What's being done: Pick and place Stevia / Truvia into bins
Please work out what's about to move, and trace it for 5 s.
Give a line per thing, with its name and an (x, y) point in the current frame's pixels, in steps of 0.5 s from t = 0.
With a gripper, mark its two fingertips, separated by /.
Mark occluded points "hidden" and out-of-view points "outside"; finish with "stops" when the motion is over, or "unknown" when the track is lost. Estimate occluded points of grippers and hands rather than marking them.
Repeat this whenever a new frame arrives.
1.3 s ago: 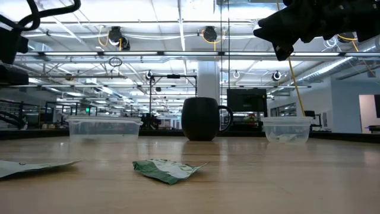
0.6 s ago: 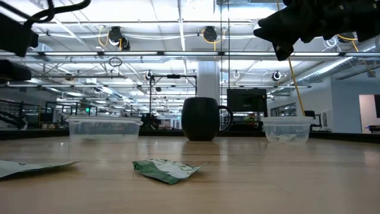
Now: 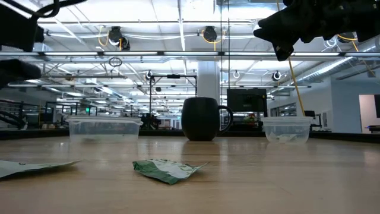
robot's left gripper: outside outside outside outside (72, 108)/(72, 108) (95, 118)/(94, 119) (102, 122)/(101, 123) (110, 121)/(106, 126) (142, 82)/(142, 82) (142, 62)/(143, 57) (110, 37)/(106, 29)
robot's right gripper: (258, 26)/(255, 33) (259, 28)/(255, 35) (259, 28)/(255, 35) (259, 28)/(255, 35) (259, 27)/(255, 35) (259, 28)/(255, 35) (259, 28)/(255, 35) (259, 28)/(255, 35) (258, 29)/(254, 35) outside (357, 52)/(333, 62)

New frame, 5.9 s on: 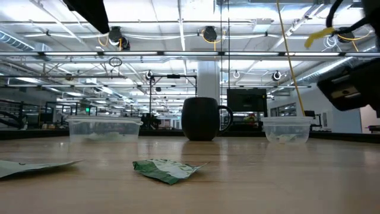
small torn packet scrap: hidden hidden hidden hidden (270, 62) (275, 86) (282, 117) (283, 140) stops
robot's left gripper: (107, 32)/(105, 24) (110, 34)/(109, 26) (110, 34)/(108, 26) (115, 33)/(112, 27) (115, 33)/(112, 27) (115, 33)/(113, 27) (114, 33)/(111, 26) (112, 34)/(109, 28) (56, 39)/(53, 38) outside (53, 63)/(37, 42)
robot's right gripper: outside outside outside outside (286, 71)/(286, 71) (285, 90)/(285, 90) (289, 109)/(290, 109) (276, 100)/(277, 100) (259, 47)/(257, 52) (254, 9)/(249, 16) (238, 33)/(234, 39)

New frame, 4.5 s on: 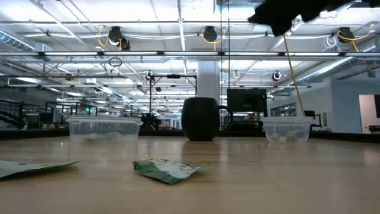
white and green sweetener packet: (28, 168) (26, 167) (24, 167) (21, 167) (34, 165) (37, 166) (39, 166) (39, 166) (42, 166) (66, 160) (93, 115)
robot's left gripper: outside (53, 63)/(37, 42) (46, 135)/(18, 124) (19, 160)/outside (60, 163)/(40, 163) (74, 157)/(70, 157) (94, 100)/(79, 78) (66, 142)/(30, 134) (54, 169)/(8, 172) (51, 189)/(40, 193) (95, 110)/(93, 111)
robot's right gripper: (254, 9)/(249, 16) (238, 33)/(234, 39) (237, 32)/(233, 36) (237, 32)/(233, 36) (237, 32)/(233, 36) (237, 32)/(233, 36) (236, 31)/(232, 35) (237, 33)/(233, 37) stops

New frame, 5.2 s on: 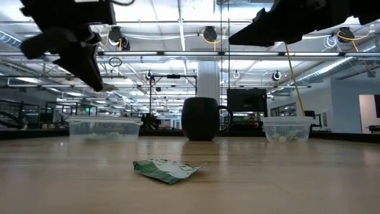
white and green sweetener packet: (103, 87) (107, 130) stops
green and white sweetener packet: (167, 170) (167, 170) (167, 170) (167, 170) (163, 169) (157, 168) (152, 159) (152, 126) (198, 89) (254, 89) (276, 114)
robot's left gripper: (102, 89)/(102, 89) (100, 105)/(100, 106) (104, 105)/(104, 107) (145, 60)/(146, 57) (149, 38)/(150, 33) (146, 36)/(147, 31) (146, 36)/(146, 32) (146, 36)/(146, 32) (145, 37)/(146, 32) (147, 35)/(147, 31) (148, 35)/(148, 30)
robot's right gripper: (235, 38)/(231, 40) (234, 39)/(230, 42) (242, 32)/(235, 37) (233, 19)/(219, 29) (200, 100)/(173, 107) (178, 178)/(149, 164) (163, 165)/(147, 157) (142, 118)/(140, 118) (188, 72)/(188, 72) (257, 81)/(257, 81) (271, 91)/(271, 91)

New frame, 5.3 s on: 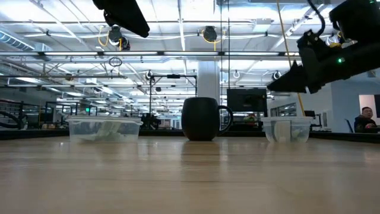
robot's left gripper: (148, 35)/(148, 30) outside outside outside (88, 12)/(82, 5) (76, 5)/outside (83, 26)/(76, 18) (84, 41)/(77, 35) stops
robot's right gripper: (269, 89)/(272, 90) (269, 23)/(269, 28) (284, 16)/(282, 20) (299, 14)/(296, 19) (304, 20)/(301, 25) (303, 30)/(300, 34) (302, 33)/(299, 38) stops

